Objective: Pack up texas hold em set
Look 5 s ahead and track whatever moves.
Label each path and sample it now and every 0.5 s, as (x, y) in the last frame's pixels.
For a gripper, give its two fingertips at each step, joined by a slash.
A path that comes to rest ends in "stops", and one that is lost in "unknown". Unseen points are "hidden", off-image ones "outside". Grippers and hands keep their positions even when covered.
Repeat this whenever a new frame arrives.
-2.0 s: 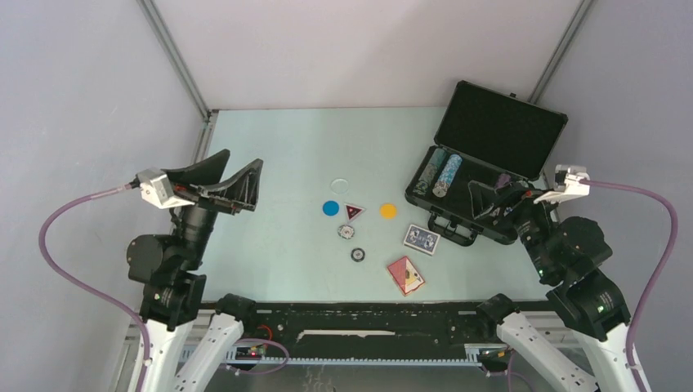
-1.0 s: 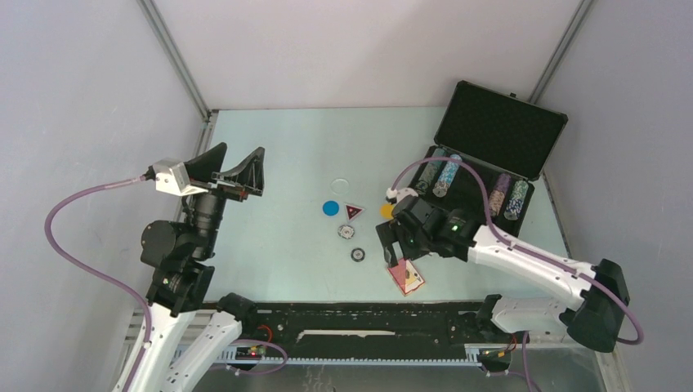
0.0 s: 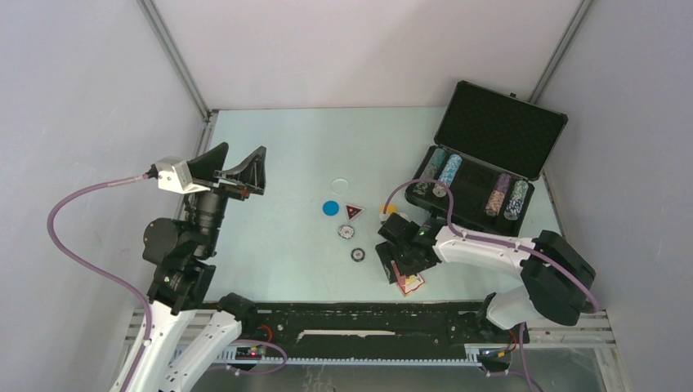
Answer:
red card deck: (406, 275) (406, 275) (408, 275) (422, 228) (478, 197) (482, 189) (481, 184) (480, 179) stops
robot's left gripper: (229, 142)/(263, 145) (230, 142)/(265, 145) (230, 142)/(265, 145) (239, 143)/(273, 148) (257, 155)/(290, 163) (274, 166)/(307, 176) stops
robot's right gripper: (393, 279)/(417, 269) (394, 278)/(417, 267) (397, 276)/(416, 265) (409, 228)/(429, 215) (471, 188)/(493, 176) (464, 179)/(478, 162) (470, 184)/(481, 166) (473, 184)/(483, 167) (472, 180)/(481, 163) stops

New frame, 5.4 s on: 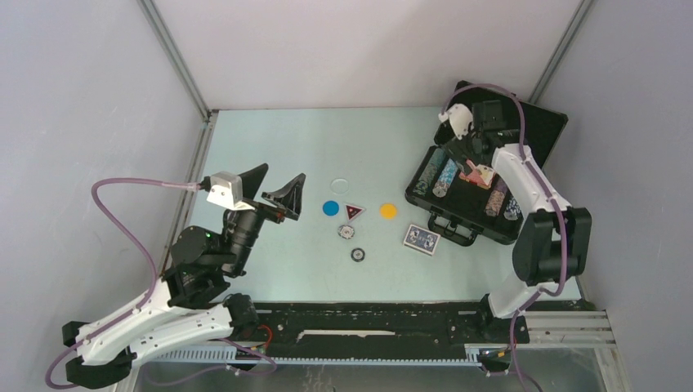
robot's left gripper: (269, 164)/(304, 173) (267, 164)/(302, 173) (269, 164)/(304, 173) (269, 163)/(304, 171) (269, 163)/(304, 172) (271, 163)/(305, 171) (281, 145)/(321, 157) (265, 158)/(306, 169) (272, 169)/(311, 180) stops
robot's right gripper: (466, 165)/(489, 145) (466, 145)/(495, 152) (468, 155)/(494, 168) (470, 153)/(494, 166) (465, 152)/(488, 166) (465, 153)/(486, 168) (413, 183)/(441, 176) (409, 232)/(431, 215) (411, 244)/(431, 226) stops

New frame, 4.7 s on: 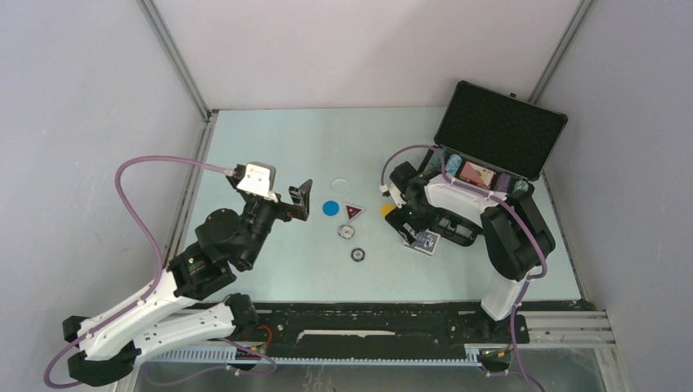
blue card deck: (421, 239) (421, 239) (421, 239) (421, 239) (421, 239) (423, 239) (434, 222) (464, 206) (467, 195) stops
robot's right gripper: (412, 245)/(432, 227) (412, 243)/(433, 225) (410, 246)/(430, 227) (413, 248)/(432, 229) (411, 247)/(429, 228) (411, 248)/(426, 231) (419, 227)/(435, 209) (457, 207)/(474, 189) (457, 199)/(470, 181) (457, 207)/(469, 190) (457, 207)/(470, 191)

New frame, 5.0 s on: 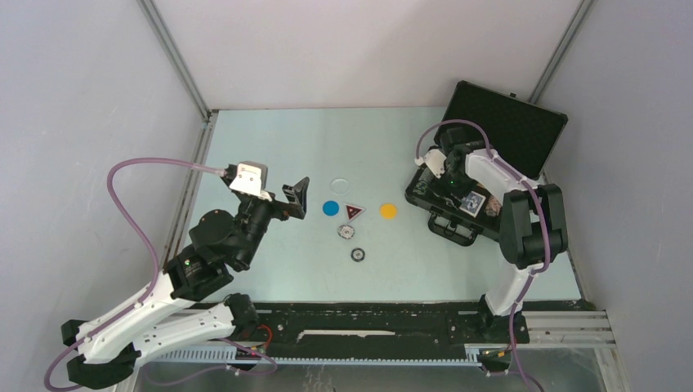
robot's right gripper: (457, 207)/(470, 191) (456, 206)/(474, 186) (467, 180)/(497, 171) (474, 177)/(491, 182) (463, 187)/(475, 191) (462, 186)/(474, 191) (458, 185)/(472, 192) (455, 185)/(474, 192) (455, 188)/(471, 194) (462, 176)/(485, 183) (463, 197)/(478, 202)

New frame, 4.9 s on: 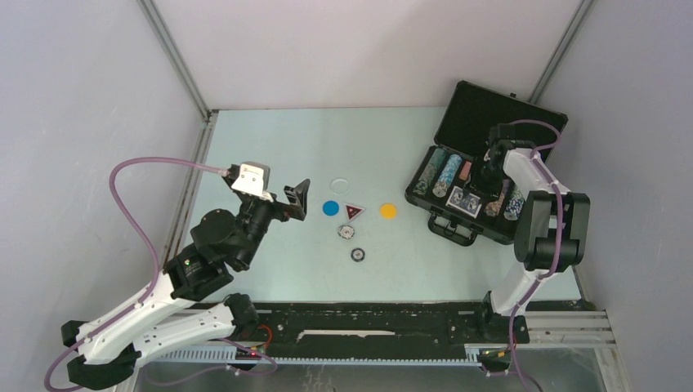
robot's left gripper: (270, 168)/(308, 179) (270, 168)/(308, 179) (270, 168)/(308, 178) (270, 168)/(308, 178) (270, 168)/(308, 179) (279, 170)/(316, 181) (266, 140)/(307, 148) (260, 152)/(302, 158) (245, 151)/(287, 154) stops
robot's right gripper: (463, 197)/(478, 202) (456, 183)/(471, 187) (454, 189)/(466, 191) (452, 196)/(467, 197) (453, 200)/(468, 203) (405, 164)/(434, 165) (353, 179)/(379, 175) (333, 189)/(359, 186) (329, 191)/(353, 184) (332, 188)/(351, 183) (336, 187)/(352, 182)

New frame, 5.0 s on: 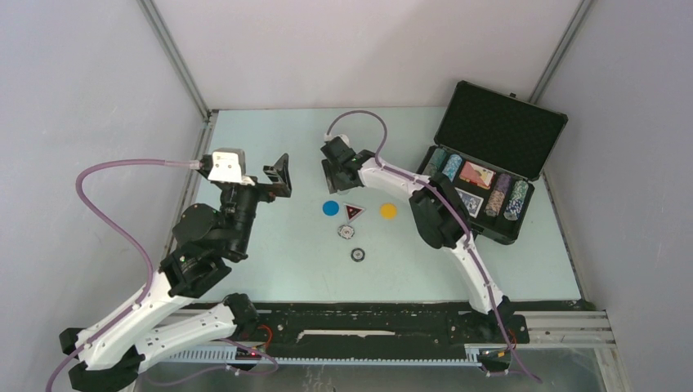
clear round dealer button: (342, 188) hidden hidden (460, 166) (460, 164) (460, 164) (465, 166) (470, 170) stops
robot's left gripper: (244, 150)/(286, 153) (247, 150)/(289, 154) (258, 151)/(299, 155) stops
robot's right gripper: (336, 187)/(352, 182) (425, 139)/(444, 143) (462, 171)/(479, 178) (460, 162)/(476, 169) (462, 163)/(478, 170) (462, 164)/(478, 171) (455, 161)/(478, 170) (374, 171)/(403, 171) (347, 195)/(375, 195) (341, 203)/(369, 202) (343, 211)/(369, 210)

